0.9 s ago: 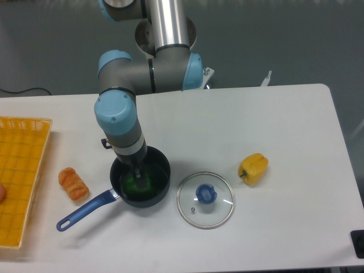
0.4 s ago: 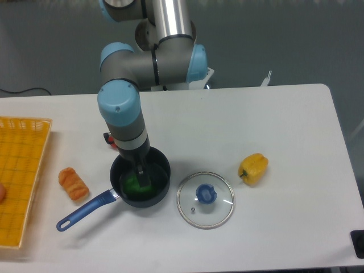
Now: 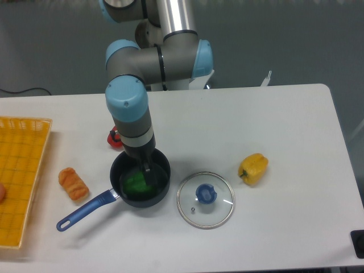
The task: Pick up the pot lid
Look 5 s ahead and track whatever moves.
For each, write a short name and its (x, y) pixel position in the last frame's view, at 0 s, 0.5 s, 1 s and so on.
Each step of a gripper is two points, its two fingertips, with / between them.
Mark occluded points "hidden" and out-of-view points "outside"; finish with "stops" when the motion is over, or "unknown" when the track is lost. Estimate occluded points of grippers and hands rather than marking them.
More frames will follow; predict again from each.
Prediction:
gripper: (150, 180)/(141, 153) (164, 185)/(154, 158) (182, 191)/(178, 162) (205, 209)/(199, 180) (209, 209)/(203, 180) (211, 209)/(204, 180) (211, 208)/(204, 182) (214, 206)/(207, 180) (213, 207)/(206, 181) (213, 208)/(205, 183) (211, 204)/(206, 187)

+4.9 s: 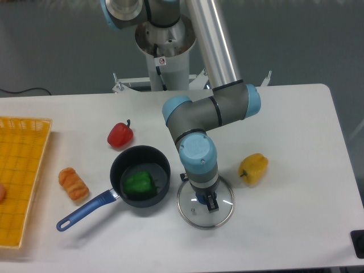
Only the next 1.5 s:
glass pot lid with blue knob: (205, 201) (200, 195) (195, 188) (192, 185)
gripper: (212, 205)/(206, 186) (211, 203)/(205, 187) (205, 196)/(199, 179) (191, 184)/(185, 166)

